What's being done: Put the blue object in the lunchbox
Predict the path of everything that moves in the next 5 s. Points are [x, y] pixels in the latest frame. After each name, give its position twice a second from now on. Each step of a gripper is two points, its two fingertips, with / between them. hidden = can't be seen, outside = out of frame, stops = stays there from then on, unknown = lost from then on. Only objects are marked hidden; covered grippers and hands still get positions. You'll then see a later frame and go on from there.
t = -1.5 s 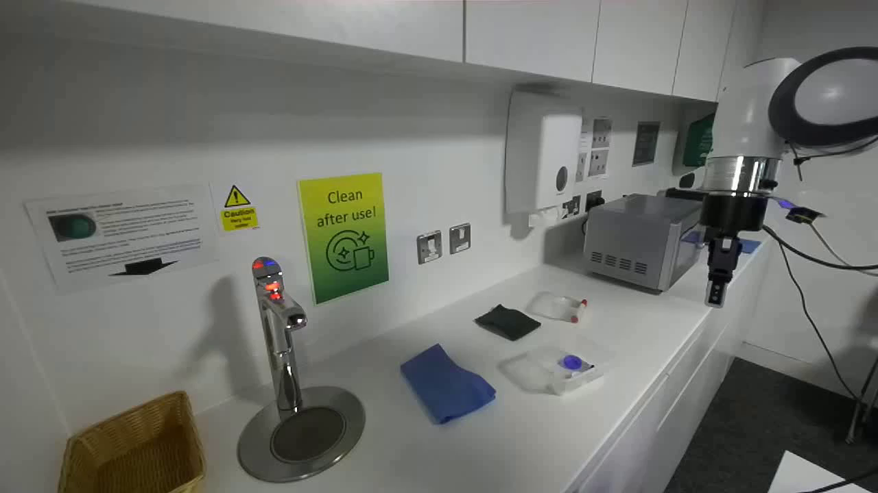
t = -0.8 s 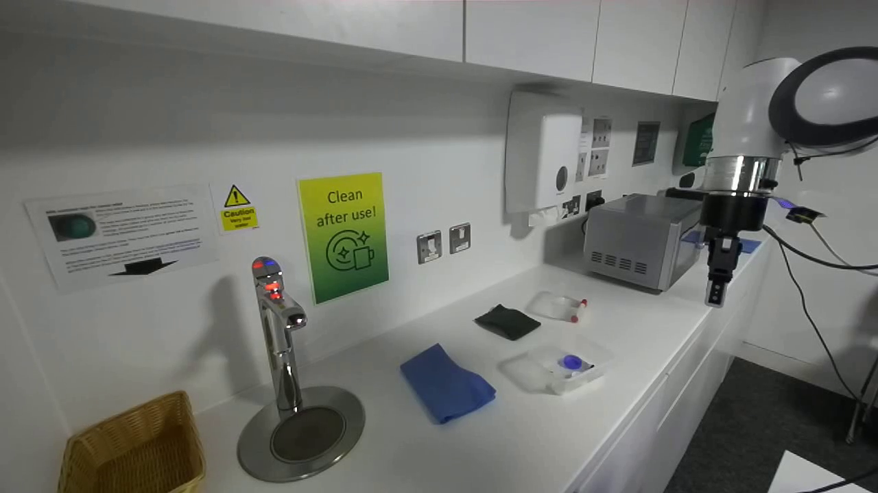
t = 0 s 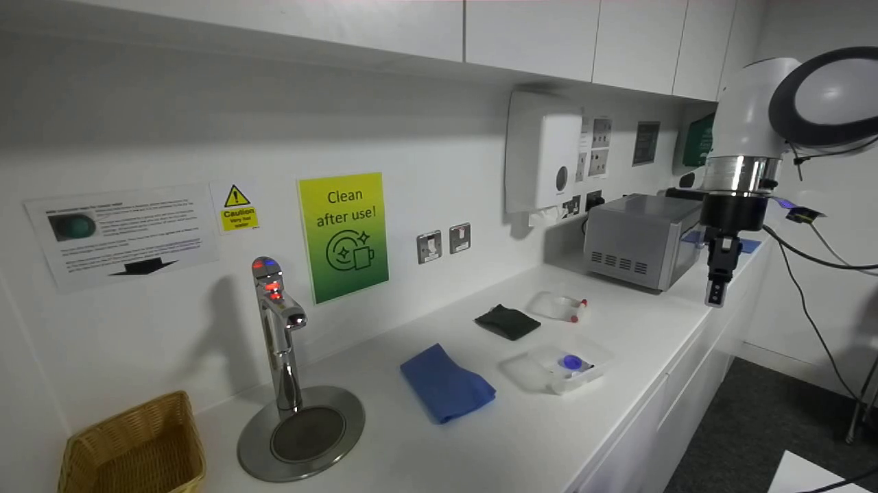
gripper: [712, 296]/[712, 306] [711, 297]/[710, 307] [657, 286]/[645, 286] [609, 278]/[598, 272] [608, 276]/[597, 270] [608, 277]/[597, 270] [594, 304]/[582, 299] [567, 325]/[554, 320] [545, 333]/[532, 328] [516, 344]/[499, 341] [501, 354]/[483, 352]

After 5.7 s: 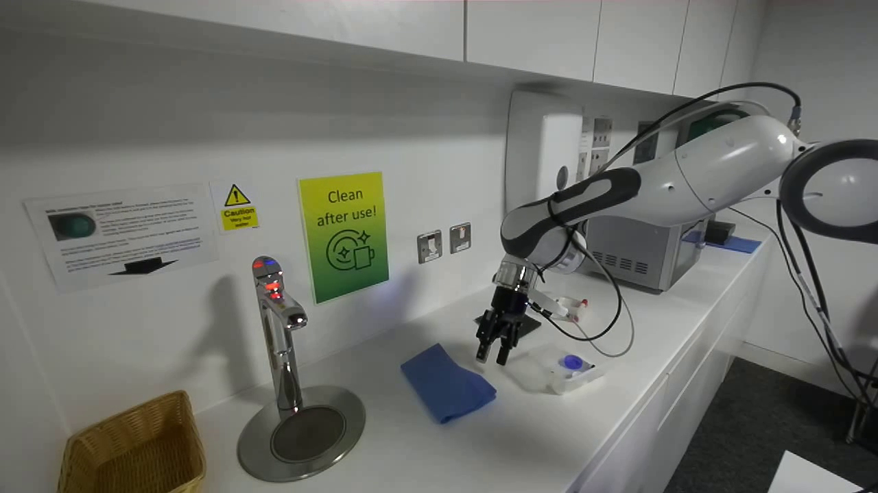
gripper: [500, 365]/[482, 364] [500, 371]/[482, 370] [500, 371]/[482, 370] [500, 372]/[483, 371] [493, 382]/[474, 383] [478, 379]/[458, 383] [470, 386]/[458, 388] [463, 388]/[462, 388] [457, 379]/[456, 379] [453, 374]/[453, 374] [483, 385]/[483, 385]

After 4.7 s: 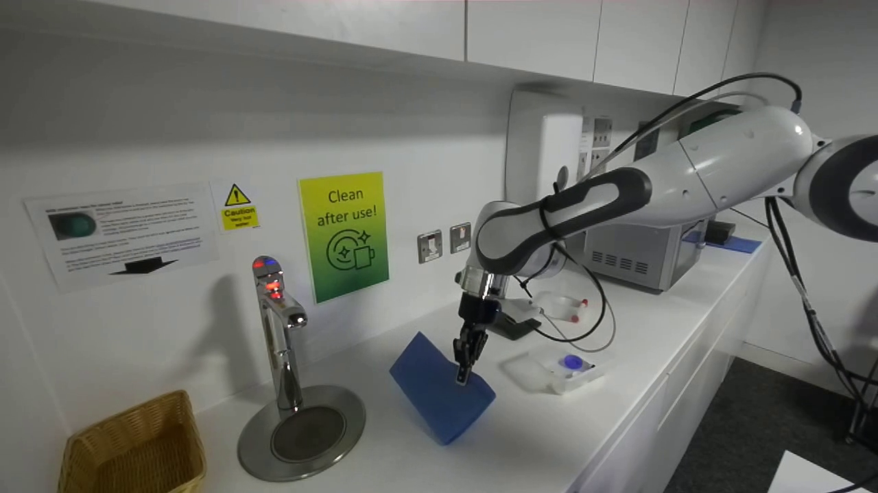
blue cloth: [440, 388] [475, 385] [507, 376] [547, 368] [580, 351] [593, 324] [582, 321] [558, 325] [551, 321] [553, 322] [571, 324]
gripper: [462, 383]/[461, 384] [498, 377]/[498, 378] [522, 361]/[522, 362] [569, 353]/[570, 353] [605, 336]/[606, 337] [613, 300]/[614, 301] [592, 301]/[594, 301] [561, 303]/[562, 303] [555, 297]/[555, 297] [558, 299]/[559, 299] [576, 299]/[577, 299]

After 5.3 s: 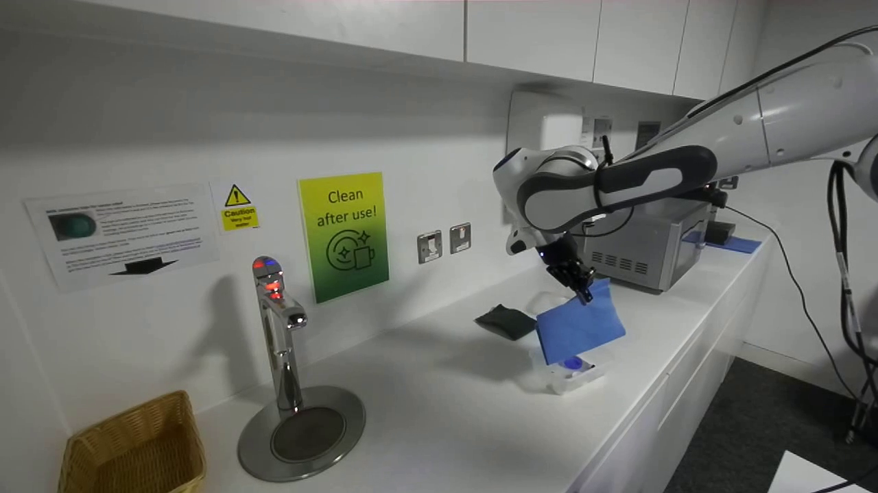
blue cloth: [580, 325] [597, 326] [599, 326] [596, 331] [590, 336] [581, 335] [575, 339] stops
gripper: [587, 301]/[588, 301] [604, 303]/[605, 303] [605, 304]/[606, 304] [602, 310]/[603, 310] [595, 314]/[596, 315] [587, 313]/[588, 313] [580, 316]/[581, 316] [576, 323]/[578, 324] [566, 314]/[581, 320] [550, 308]/[571, 317] [523, 309]/[538, 317]

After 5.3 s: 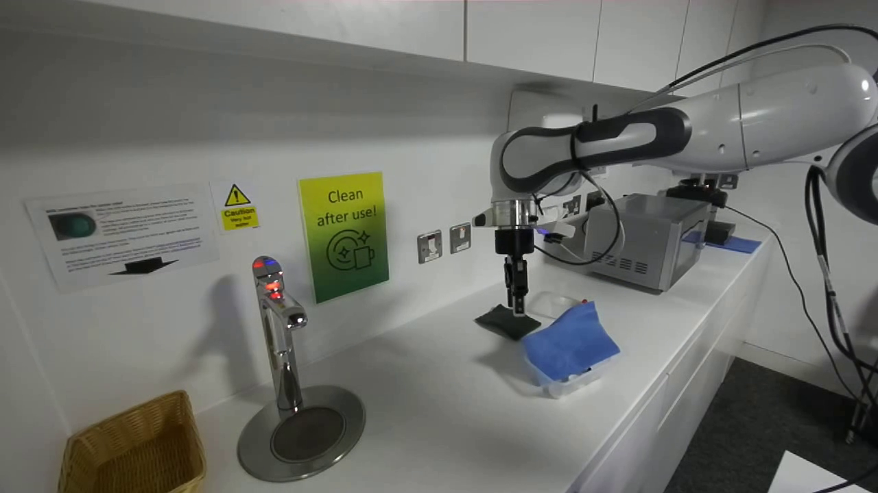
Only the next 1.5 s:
gripper: [513, 308]/[519, 317] [507, 312]/[497, 320] [516, 302]/[495, 314] [551, 303]/[525, 324]

